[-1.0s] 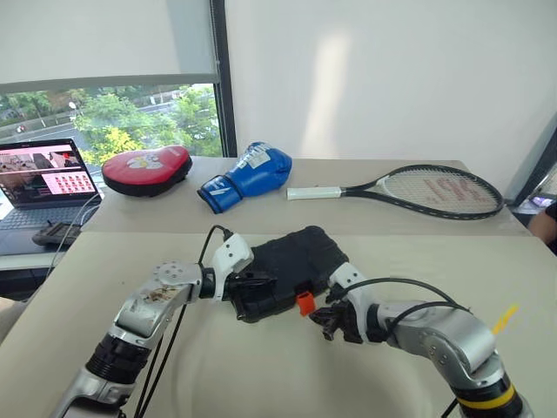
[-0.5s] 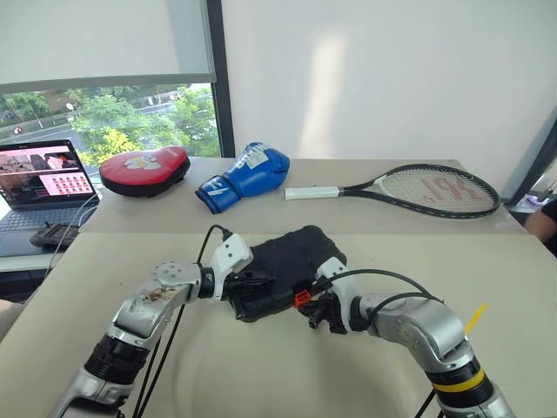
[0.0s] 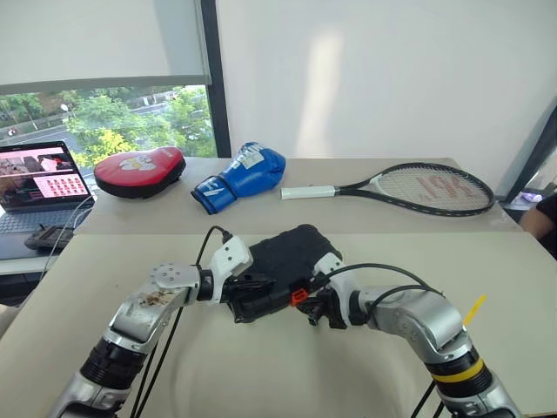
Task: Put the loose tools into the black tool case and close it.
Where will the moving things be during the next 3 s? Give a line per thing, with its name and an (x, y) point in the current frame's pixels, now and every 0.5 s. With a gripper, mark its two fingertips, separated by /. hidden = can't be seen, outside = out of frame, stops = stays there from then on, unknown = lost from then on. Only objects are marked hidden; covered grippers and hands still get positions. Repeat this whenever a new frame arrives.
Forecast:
left gripper: (275, 282)/(272, 279) (276, 286)/(272, 284) (278, 290)/(274, 287) (276, 289)/(272, 287) (273, 291)/(270, 287) (269, 286)/(264, 282) (227, 296)/(216, 277)
right gripper: (296, 307)/(299, 303) (292, 269)/(295, 266) (288, 287)/(292, 283) (290, 296)/(293, 292) (292, 301)/(297, 297) (286, 313)/(300, 301) (316, 334)/(346, 309)

